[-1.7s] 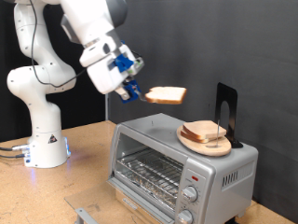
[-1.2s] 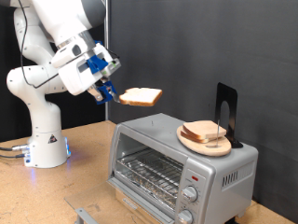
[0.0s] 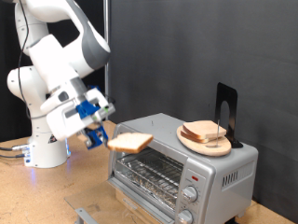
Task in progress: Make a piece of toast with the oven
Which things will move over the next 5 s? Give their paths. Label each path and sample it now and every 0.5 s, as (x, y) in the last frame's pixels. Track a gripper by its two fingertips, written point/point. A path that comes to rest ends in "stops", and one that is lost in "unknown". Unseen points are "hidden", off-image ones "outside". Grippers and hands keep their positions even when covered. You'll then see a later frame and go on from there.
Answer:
slice of bread: (130, 142) (128, 155) (126, 168) (129, 169) (133, 169) (146, 168) (165, 162) (170, 165) stops
spatula with blue grip block: (100, 138) (98, 151) (97, 163) (101, 163) (104, 162) (115, 160) (122, 154) (114, 151) (105, 142) (96, 133) (95, 123)
gripper: (93, 144)/(102, 138) (91, 166)/(100, 160) (90, 169)/(98, 162) (92, 168)/(94, 162) (99, 168)/(100, 162) (113, 167)/(113, 162) (122, 158)/(121, 154) (110, 159)/(110, 153) (94, 160)/(97, 155) (91, 155)/(94, 149) (83, 126)/(87, 121)

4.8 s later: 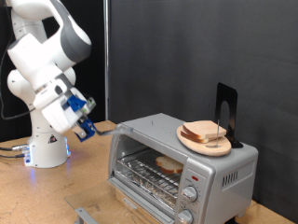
spatula with blue grip block: (91, 128) (101, 116) (112, 104) (135, 100) (147, 109) (150, 116) (151, 117) stops
gripper: (86, 137)/(90, 132) (80, 119)/(84, 114) (100, 111)/(104, 105) (131, 105)/(132, 100) (144, 113)/(145, 109) (147, 122)/(148, 114) (151, 115)/(151, 105) (148, 106)/(148, 96) (127, 100)/(127, 89) (95, 97)/(99, 86) (83, 96)/(91, 82)

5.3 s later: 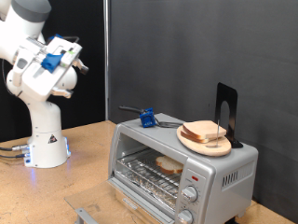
gripper: (72, 94)/(85, 74) (49, 105)/(66, 85) (60, 111)/(73, 85) (49, 121)/(62, 93) (48, 125)/(61, 98) (44, 150)/(60, 123) (37, 180)/(53, 153) (31, 199)/(49, 173) (51, 205)/(68, 179) (69, 209)/(85, 185) (84, 190)/(95, 164)

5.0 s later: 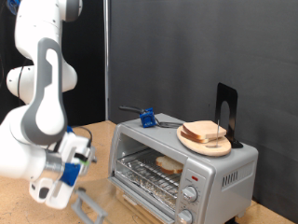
glass oven door with handle: (115, 206) (125, 188) (137, 174) (145, 171) stops
gripper: (84, 190)/(95, 164) (91, 160)/(97, 133) (112, 139)/(116, 111) (125, 129)/(130, 103) (119, 132)/(125, 105) (105, 128)/(111, 102) (89, 127)/(88, 99) (90, 140)/(89, 111) (97, 153)/(95, 123) (107, 166)/(105, 135) (117, 185)/(119, 153)

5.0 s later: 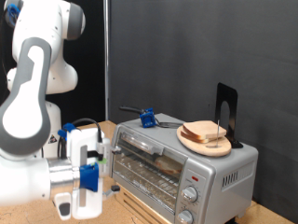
gripper: (117, 185)/(119, 153) (125, 198)/(128, 166) outside/(137, 192) outside/(148, 213) outside/(161, 213) outside/(178, 203) outside/(186, 198) outside/(186, 204) (185, 220)/(185, 217) (185, 217)/(185, 217) (184, 212)/(184, 211)

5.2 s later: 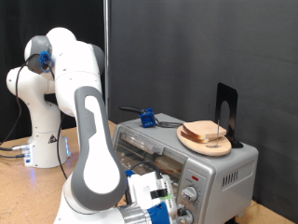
gripper: (184, 211)/(184, 211) (182, 212)/(182, 212) (183, 215)/(183, 215) (180, 220)/(181, 209) outside/(181, 200) outside/(185, 196) (182, 222)/(184, 201) (180, 222)/(181, 217) (181, 216)/(181, 216) (180, 214)/(180, 214) (176, 217)/(177, 211)

